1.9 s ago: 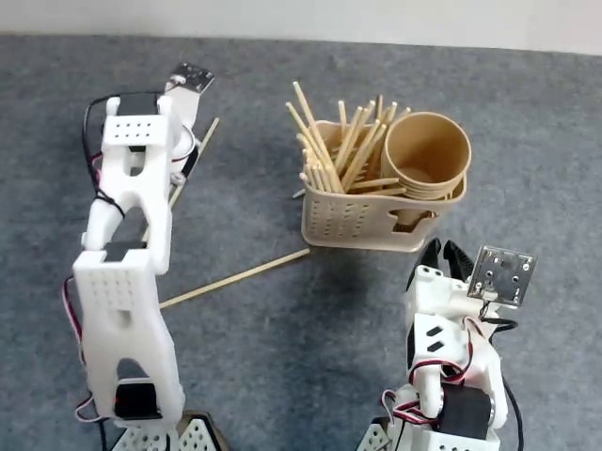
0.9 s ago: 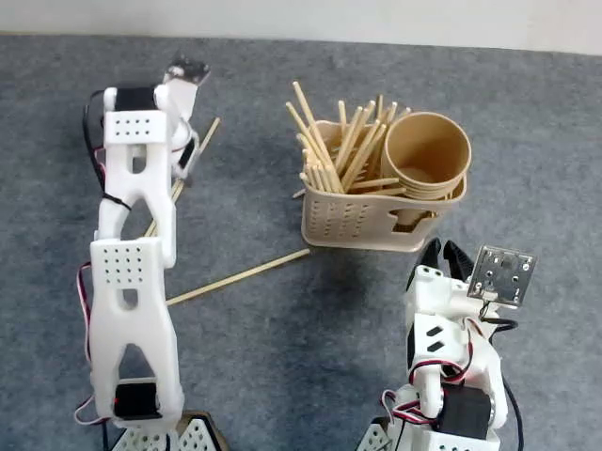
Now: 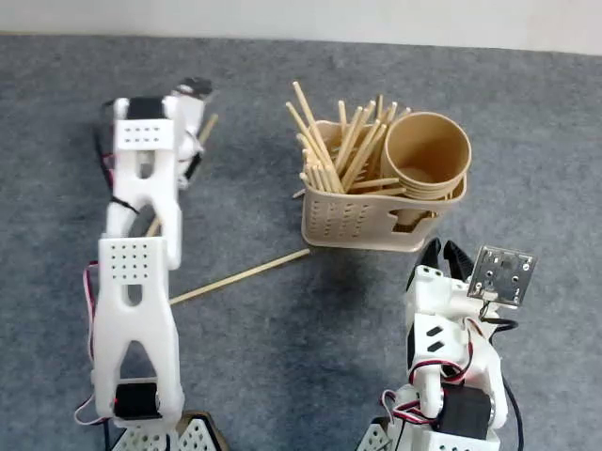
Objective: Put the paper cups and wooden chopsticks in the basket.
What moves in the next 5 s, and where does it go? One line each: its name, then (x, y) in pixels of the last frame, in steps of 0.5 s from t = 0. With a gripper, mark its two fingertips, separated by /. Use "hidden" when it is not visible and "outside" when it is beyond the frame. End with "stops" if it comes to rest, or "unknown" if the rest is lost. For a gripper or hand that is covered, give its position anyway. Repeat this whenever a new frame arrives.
wooden chopstick: (179, 177) (203, 133) (228, 90) (252, 47) (298, 51) (344, 55) (375, 63) (333, 88) (269, 108) (287, 110) (306, 111)
wooden chopstick: (168, 199) hidden hidden hidden hidden hidden (370, 85) (329, 114) (269, 149) (290, 152) (311, 155)
left gripper: (173, 179)/(181, 183) (206, 119)/(216, 122) (238, 60)/(251, 61) (271, 0)/(287, 0) (310, 12)/(326, 13) (348, 24)/(366, 26) (372, 40)/(391, 43) (329, 77)/(350, 81) (263, 117)/(287, 121) (281, 118)/(306, 122) (299, 118)/(325, 122)

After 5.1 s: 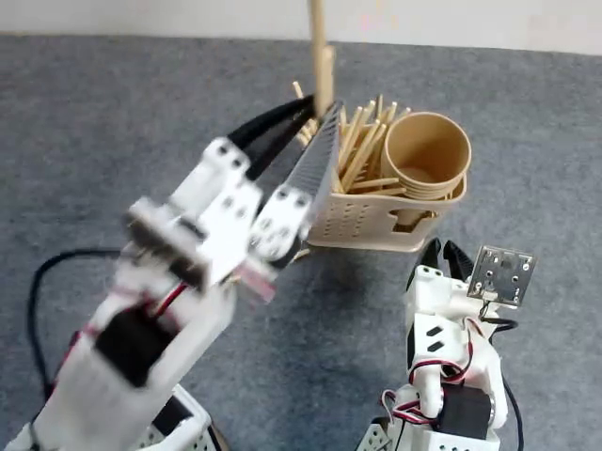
wooden chopstick: (323, 94) (350, 90) (341, 111) (335, 110) (327, 105) (320, 101) stops
wooden chopstick: (325, 137) (343, 113) (331, 128) (343, 151) (345, 152) (347, 153) stops
left gripper: (315, 98)/(340, 102) (349, 67)/(366, 71) (333, 94)/(360, 100) (323, 97)/(361, 104) (318, 58)/(339, 62) (312, 33)/(319, 35) (299, 64)/(308, 68) (286, 96)/(297, 101) (211, 222)/(232, 231) (201, 272)/(220, 291) (208, 278)/(220, 296)

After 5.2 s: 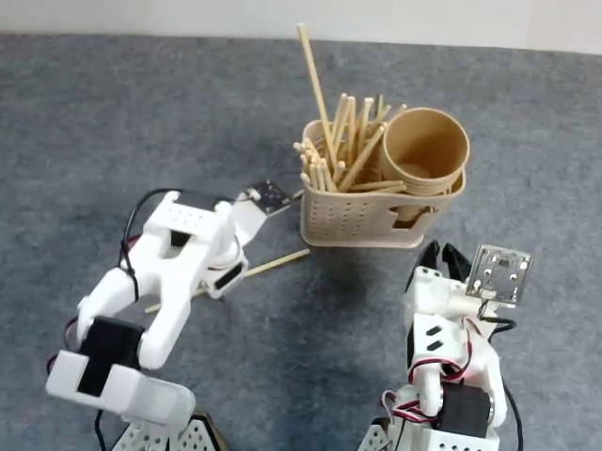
wooden chopstick: (228, 281) (218, 288) (208, 294) (202, 250) (199, 173) (272, 88) (349, 79) (361, 113) (358, 150) stops
left gripper: (211, 279)/(220, 295) (207, 285)/(215, 297) (203, 290)/(210, 299) (199, 246)/(206, 252) (195, 169)/(204, 173) (266, 68)/(280, 71) (345, 67)/(359, 70) (347, 79)/(365, 84) (331, 88)/(356, 95) (195, 104)/(221, 109) (209, 190)/(233, 195)

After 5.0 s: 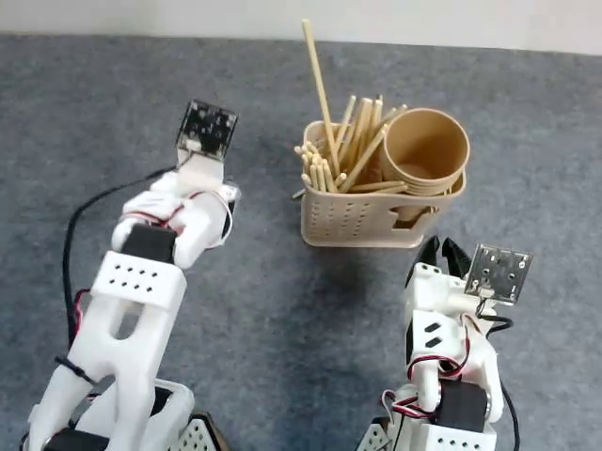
wooden chopstick: (323, 100) (323, 100) (323, 100) (323, 100) (324, 98) (331, 96) (336, 95) (336, 95) stops
wooden chopstick: (365, 163) (365, 163) (365, 163) (365, 163) (365, 163) hidden hidden (372, 176) stops
left gripper: (209, 190)/(233, 195) (230, 211)/(252, 217) (244, 208)/(266, 213) (258, 205)/(279, 208) (271, 201)/(291, 204) (282, 195)/(298, 200) (275, 189)/(289, 194) (244, 183)/(260, 188) (188, 177)/(206, 179) (126, 224)/(145, 224) (122, 243)/(141, 241)
right gripper: (436, 236)/(447, 238) (436, 236)/(447, 238) (436, 236)/(447, 238) (436, 236)/(447, 238) (436, 236)/(447, 238) (436, 236)/(447, 238) (436, 236)/(447, 238) (436, 236)/(447, 238) (478, 240)/(491, 242) (513, 214)/(528, 219) (497, 207)/(511, 212)

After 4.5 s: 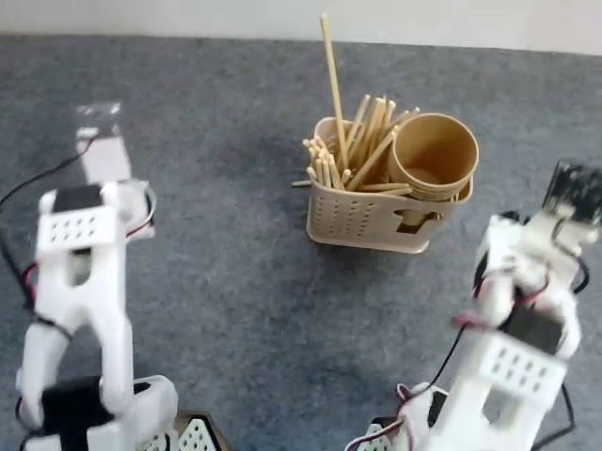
wooden chopstick: (336, 95) (332, 93) (329, 91) (317, 87) (288, 77) (282, 73) (289, 75) stops
wooden chopstick: (362, 153) (359, 151) (355, 149) (343, 146) (304, 139) (289, 139) (293, 141) stops
wooden chopstick: (368, 152) (364, 150) (360, 148) (348, 145) (309, 139) (294, 140) (299, 143) stops
wooden chopstick: (372, 176) (372, 176) (372, 176) (372, 176) hidden hidden (381, 172) (381, 172) (382, 172) (383, 173) (396, 166)
beige plastic basket: (386, 189) (382, 188) (378, 187) (365, 186) (325, 183) (308, 184) stops
stack of brown paper cups: (432, 161) (427, 158) (422, 156) (408, 154) (359, 158) (339, 166) (344, 171) stops
left gripper: (126, 224)/(145, 224) (122, 243)/(141, 241) (119, 263)/(137, 259) (117, 275)/(134, 270) stops
right gripper: (513, 214)/(528, 219) (497, 207)/(511, 212) (482, 200)/(495, 205) (462, 196)/(475, 202) (416, 206)/(430, 210) (411, 210)/(426, 215) (436, 192)/(450, 201) (439, 163)/(451, 179) (424, 159)/(436, 175) (422, 163)/(430, 174) (429, 155)/(435, 162)

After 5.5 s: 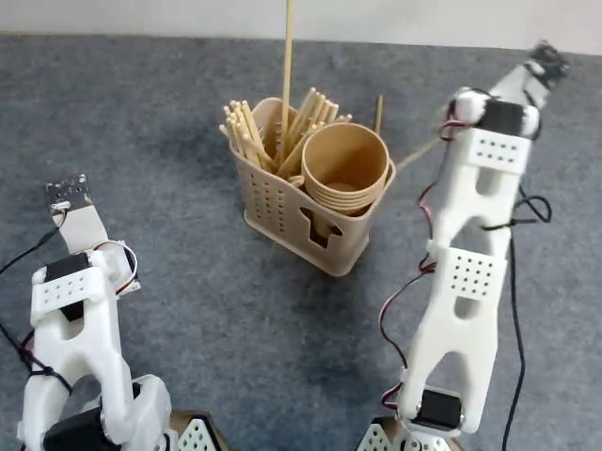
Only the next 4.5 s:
wooden chopstick: (428, 148) (476, 106) (478, 50) (401, 23) (310, 36) (281, 59) (281, 74) (278, 84) (275, 95) (273, 99)
right gripper: (451, 129)/(457, 136) (491, 92)/(497, 99) (495, 29)/(504, 32) (410, 1)/(423, 1) (302, 0)/(318, 0) (271, 21)/(287, 17) (306, 49)/(323, 44) (360, 72)/(379, 70) (413, 95)/(435, 96) (392, 122)/(413, 123)

